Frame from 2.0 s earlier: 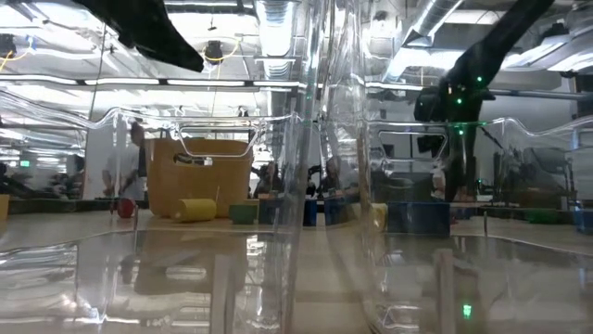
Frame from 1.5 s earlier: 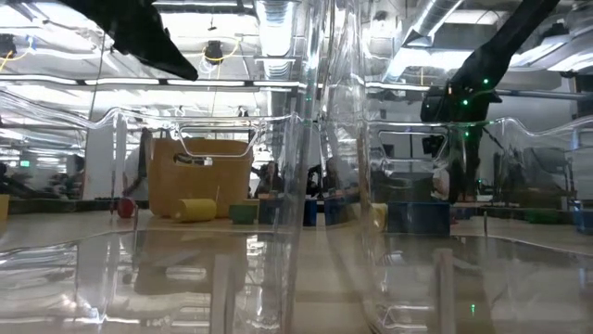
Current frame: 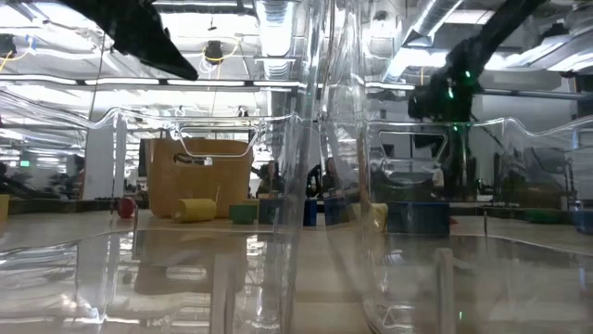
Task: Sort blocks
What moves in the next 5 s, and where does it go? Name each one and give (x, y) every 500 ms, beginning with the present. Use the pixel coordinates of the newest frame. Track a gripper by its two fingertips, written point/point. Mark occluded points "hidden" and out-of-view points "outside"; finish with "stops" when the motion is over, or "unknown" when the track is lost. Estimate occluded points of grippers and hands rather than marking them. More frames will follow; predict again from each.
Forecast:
blue toy brick: (456, 197) (441, 117) (436, 85) (446, 126) (455, 161) (462, 193) (469, 225) (471, 231) stops
robot's left gripper: (196, 77)/(195, 75) (194, 80)/(192, 78) (192, 83)/(191, 80) (190, 80)/(190, 73) (188, 78)/(188, 71) (187, 80)/(186, 74) (187, 80)/(186, 74) (183, 77)/(180, 70) (176, 71)/(170, 62) (162, 98)/(152, 93) (100, 144)/(89, 144)
robot's right gripper: (443, 190)/(443, 189) (426, 113)/(427, 113) (427, 22)/(421, 34) (439, 80)/(423, 96) (460, 214)/(440, 214) (462, 138)/(426, 157) (420, 32)/(410, 48) (448, 60)/(439, 65) (475, 60)/(470, 63) (444, 77)/(446, 78) (397, 64)/(406, 65)

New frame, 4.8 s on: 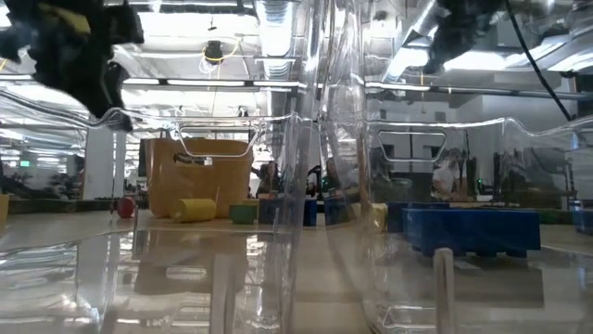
yellow wooden block: (1, 210) (1, 210) (1, 210) (1, 210) (1, 210) (3, 208) (6, 206) (38, 172) (109, 108) (163, 54) (176, 96)
robot's left gripper: (128, 129)/(118, 128) (32, 143)/(18, 142) (14, 172)/outside (18, 174)/outside (4, 183)/outside outside outside (21, 166)/(0, 169) (98, 120)/(83, 121) (172, 61)/(154, 53) (170, 132)/(144, 125)
robot's right gripper: (419, 72)/(426, 72) (383, 77)/(391, 78) (354, 76)/(361, 76) (354, 73)/(360, 73) (354, 68)/(360, 69) (355, 69)/(360, 70) (354, 68)/(359, 69) (355, 69)/(360, 70) (360, 80)/(365, 79) (376, 89)/(381, 88) (413, 49)/(416, 55)

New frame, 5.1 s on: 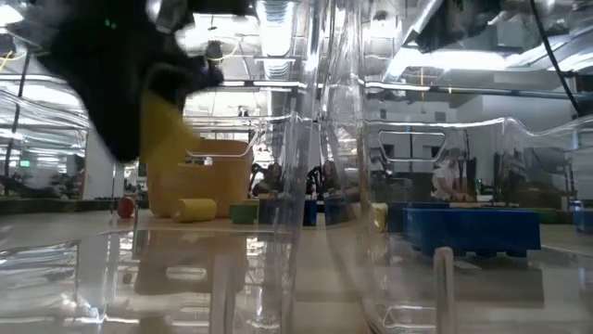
yellow wooden block: (167, 133) (159, 198) (171, 221) stops
robot's left gripper: (160, 172)/(131, 169) (147, 225)/(113, 226) (176, 188)/(129, 190) (213, 45)/(193, 44) (169, 66)/(162, 62) (147, 127)/(145, 128) (131, 133)/(109, 143) (124, 160)/(89, 166) (132, 173)/(96, 173) (134, 195)/(104, 193) (134, 199)/(106, 196)
robot's right gripper: (415, 46)/(418, 52) (417, 47)/(419, 54) (417, 47)/(419, 54) (417, 48)/(420, 55) (415, 49)/(419, 56) (402, 63)/(407, 66) (402, 61)/(406, 64) (398, 54)/(402, 59) (405, 38)/(406, 47) stops

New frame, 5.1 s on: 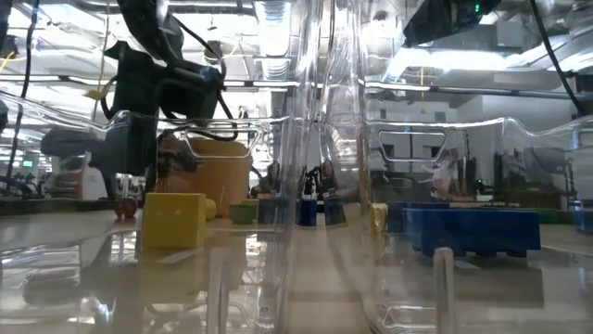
red round block: (125, 208) (124, 208) (113, 196) (131, 150) (172, 87) hidden hidden hidden hidden hidden hidden
robot's left gripper: (135, 202)/(108, 198) (123, 211)/(105, 208) (111, 201)/(91, 198) (93, 163)/(71, 162) (188, 57)/(178, 58) (219, 95)/(220, 95) (223, 155)/(226, 155) (224, 145)/(226, 144) (210, 70)/(208, 66) (189, 96)/(183, 89) (171, 108)/(160, 99)
robot's right gripper: (403, 37)/(405, 45) (404, 36)/(405, 44) (403, 34)/(404, 43) (403, 34)/(404, 42) (400, 36)/(402, 44) (396, 24)/(402, 31) (407, 14)/(411, 21) (410, 20)/(414, 26) (422, 70)/(426, 72) (510, 127)/(508, 124) (563, 178)/(559, 171)

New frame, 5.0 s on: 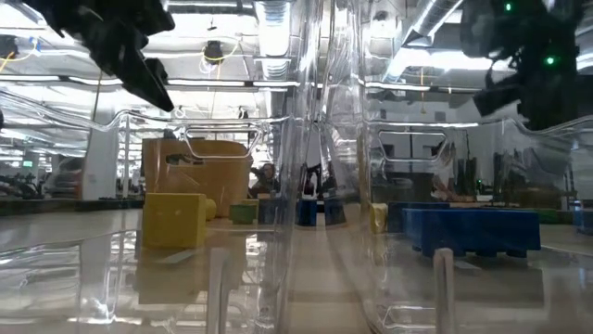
blue toy brick: (587, 221) (587, 221) (587, 221) (587, 221) (587, 221) hidden (557, 219) (553, 195) (542, 137) (509, 50) (477, 122)
robot's left gripper: (171, 108)/(160, 99) (168, 107)/(156, 97) (156, 110)/(142, 99) (146, 112)/(129, 102) (144, 112)/(125, 102) (142, 115)/(122, 107) (142, 115)/(122, 107) stops
robot's right gripper: (563, 178)/(559, 171) (591, 185)/outside outside outside outside (588, 233)/outside (591, 233)/outside (590, 216)/outside (565, 143)/(573, 148) outside/(500, 18) (480, 102)/(474, 130)

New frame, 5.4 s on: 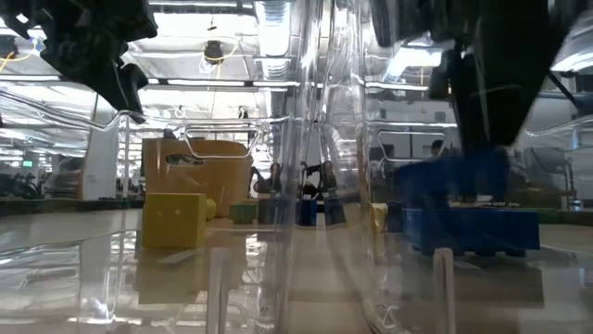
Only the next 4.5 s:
blue toy brick: (451, 180) (456, 185) (458, 186) (458, 186) (458, 186) (458, 186) (458, 186) (458, 186) (462, 192) (458, 215)
blue toy brick: hidden hidden hidden hidden hidden hidden (448, 9) (431, 93) (467, 152) (450, 183)
robot's left gripper: (140, 119)/(126, 110) (139, 120)/(124, 111) (139, 120)/(123, 112) (139, 120)/(123, 112) (137, 121)/(122, 113) (137, 122)/(122, 113) (135, 123)/(122, 114) (129, 127)/(117, 119) stops
robot's right gripper: (491, 143)/(472, 162) outside outside outside outside outside (458, 9)/(459, 25) (435, 108)/(434, 119) (463, 111)/(454, 136) (428, 43)/(433, 57)

